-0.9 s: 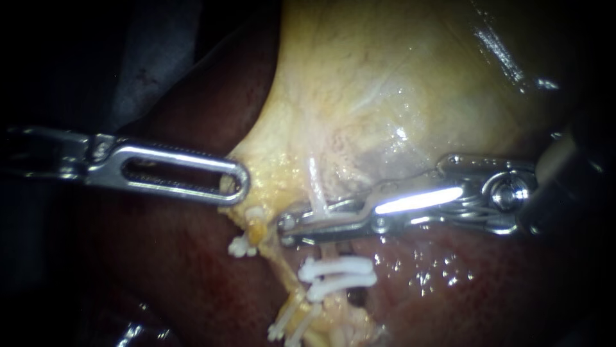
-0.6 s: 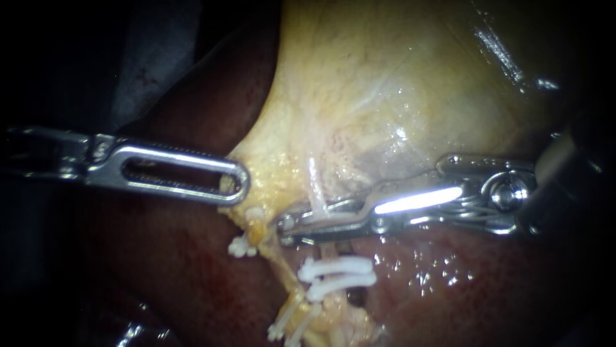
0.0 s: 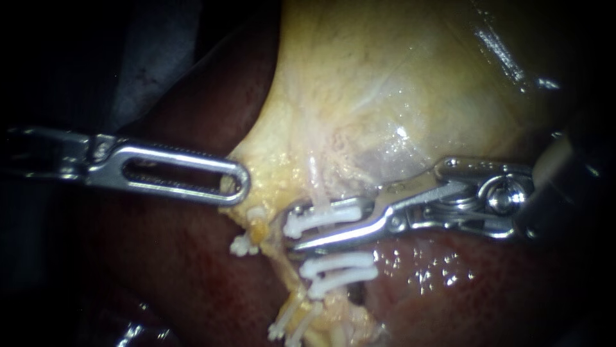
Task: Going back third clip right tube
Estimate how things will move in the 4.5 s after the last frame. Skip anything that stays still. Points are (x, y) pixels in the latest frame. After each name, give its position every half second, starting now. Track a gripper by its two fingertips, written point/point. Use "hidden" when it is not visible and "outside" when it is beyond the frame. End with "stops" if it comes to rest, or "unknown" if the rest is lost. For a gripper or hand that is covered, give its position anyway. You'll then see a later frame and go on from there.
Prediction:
white surgical clip: (322, 221) (322, 219) (321, 218) (322, 220) (322, 222) (326, 221) (329, 221) (338, 221) (348, 221) (354, 221)
white surgical clip: (336, 263) (336, 262) (335, 260) (336, 262) (337, 264) (340, 264) (343, 264) (350, 264) (357, 264) (362, 264)
white surgical clip: (342, 280) (342, 279) (341, 278) (342, 280) (343, 281) (345, 281) (348, 281) (354, 282) (361, 282) (365, 282)
yellow gallbladder: (395, 101) (395, 101) (395, 100) (395, 101) (395, 102) (397, 103) (399, 103) (404, 104) (410, 105) (414, 105)
left gripper: (249, 186)/(243, 180) (250, 186)/(244, 180) (251, 187)/(244, 181) (250, 187)/(243, 182) (248, 188)/(242, 182) (254, 193)/(248, 187) (261, 198)/(254, 193) (280, 205)/(274, 199) (304, 212)/(298, 205) (318, 216)/(312, 208)
right gripper: (287, 209)/(290, 250) (288, 208)/(296, 254) (313, 197)/(319, 244) (352, 164)/(359, 223) (392, 131)/(400, 201) (393, 130)/(403, 204) (395, 128)/(405, 207) stops

